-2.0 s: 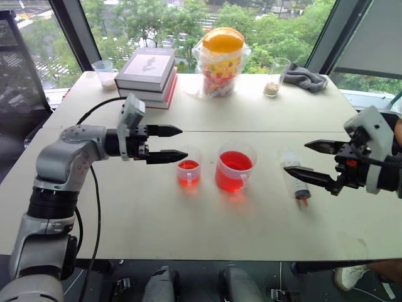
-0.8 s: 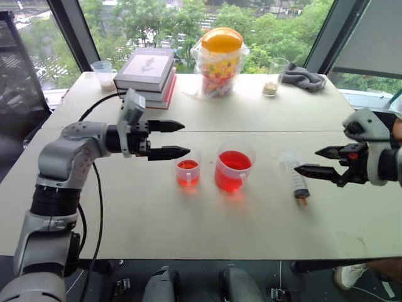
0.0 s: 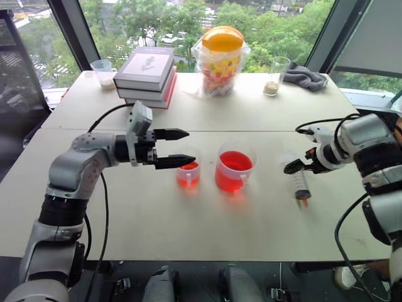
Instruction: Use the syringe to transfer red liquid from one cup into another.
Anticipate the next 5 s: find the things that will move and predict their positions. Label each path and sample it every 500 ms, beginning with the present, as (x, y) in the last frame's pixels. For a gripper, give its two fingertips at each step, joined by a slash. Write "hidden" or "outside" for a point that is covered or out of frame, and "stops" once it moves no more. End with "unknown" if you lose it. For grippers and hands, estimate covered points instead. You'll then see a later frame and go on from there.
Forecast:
large clear syringe: (296, 176) (303, 176) (276, 116) (251, 104) (245, 120) (238, 136) (238, 137) (239, 137) (238, 135) (238, 133) (237, 130)
left gripper: (190, 134)/(196, 159) (188, 134)/(195, 158) (194, 124)/(200, 148) (202, 117)/(207, 142) (223, 112)/(229, 138) (245, 108)/(251, 134) (251, 111)/(252, 123) (251, 111)/(252, 114) (251, 106)/(253, 111) (251, 101)/(254, 108) (239, 96)/(244, 122)
right gripper: (305, 166)/(284, 172) (301, 163)/(285, 169) (280, 105)/(259, 109) (258, 95)/(237, 99) (252, 110)/(232, 117) (246, 125)/(227, 135) (246, 126)/(226, 134) (246, 127)/(226, 133) (245, 127)/(225, 133) (245, 127)/(224, 133) (244, 122)/(224, 130)

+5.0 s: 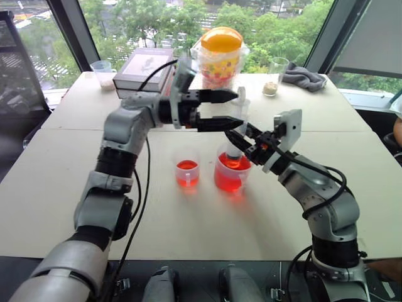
large clear syringe: (237, 130) (235, 92) (219, 88) (208, 107) (196, 126) (192, 129) (185, 128) (185, 129) (189, 119) (217, 121) (275, 158)
left gripper: (239, 96)/(244, 122) (189, 90)/(198, 112) (179, 86)/(187, 103) (187, 84)/(193, 98) (194, 82)/(198, 93) (195, 87)/(197, 90) (189, 86)/(191, 89) (187, 90)/(188, 96) (177, 94)/(179, 107) (166, 106)/(174, 127) (182, 119)/(189, 142)
right gripper: (244, 122)/(224, 130) (242, 88)/(217, 96) (227, 84)/(202, 92) (215, 101)/(192, 109) (203, 118)/(183, 126) (197, 118)/(178, 126) (192, 115)/(171, 123) (191, 114)/(171, 122) (195, 106)/(175, 113) (223, 111)/(202, 116) (278, 145)/(259, 150)

